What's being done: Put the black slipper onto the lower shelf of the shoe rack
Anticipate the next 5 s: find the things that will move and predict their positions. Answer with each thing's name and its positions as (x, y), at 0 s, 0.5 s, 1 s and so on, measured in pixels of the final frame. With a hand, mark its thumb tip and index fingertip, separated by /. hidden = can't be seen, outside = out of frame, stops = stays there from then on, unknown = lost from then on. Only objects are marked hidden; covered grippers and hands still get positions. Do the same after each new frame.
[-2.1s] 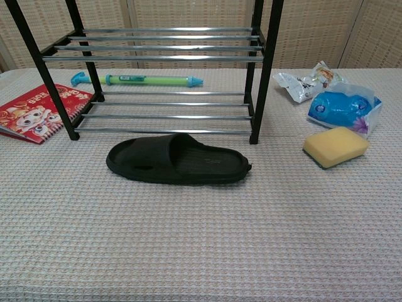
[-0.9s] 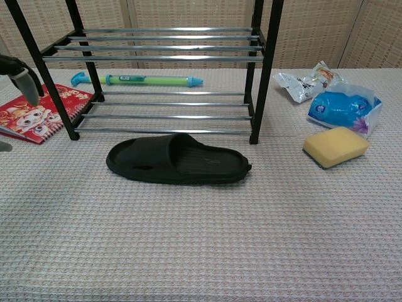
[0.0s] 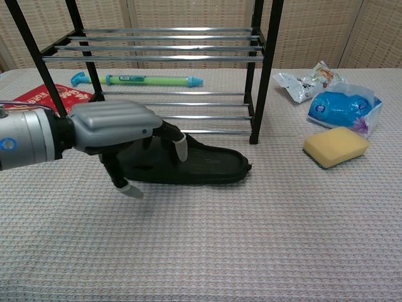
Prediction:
black slipper: (177, 160) (177, 160) (177, 160) (161, 170) (112, 184) (112, 184) (112, 184) (112, 184) (110, 189) (111, 195) (99, 198)
five-fingered robot hand: (141, 196)/(183, 160) (158, 199)/(200, 167) (150, 203)/(193, 174) (105, 200)/(151, 176) (57, 204)/(106, 179) (75, 204)/(149, 174) (76, 208)/(155, 192) (73, 213)/(141, 204) (73, 220)/(136, 214) (74, 229)/(136, 222) (59, 231)/(122, 224)

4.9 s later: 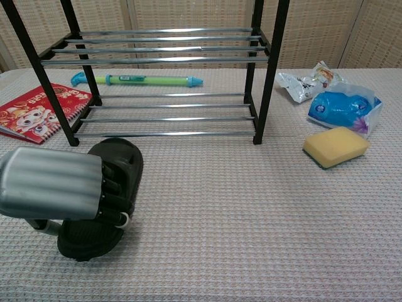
black slipper: (100, 198) (93, 198) (110, 166) (127, 143) (135, 124) (132, 113) (122, 108) (113, 106) (116, 112) (124, 112) (126, 115)
five-fingered robot hand: (62, 232)/(122, 224) (50, 228)/(121, 222) (69, 197)/(140, 187) (95, 173)/(157, 159) (112, 153)/(164, 139) (112, 140)/(160, 131) (104, 135)/(151, 128) (95, 132)/(143, 127) (96, 134)/(145, 130) (104, 132)/(152, 126) (104, 136)/(159, 126)

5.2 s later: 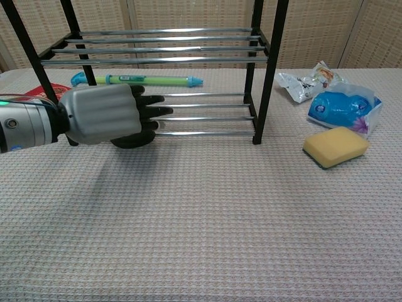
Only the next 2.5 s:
five-fingered robot hand: (104, 138)/(163, 126) (103, 143)/(154, 134) (95, 148)/(150, 134) (69, 154)/(129, 128) (13, 152)/(55, 117) outside

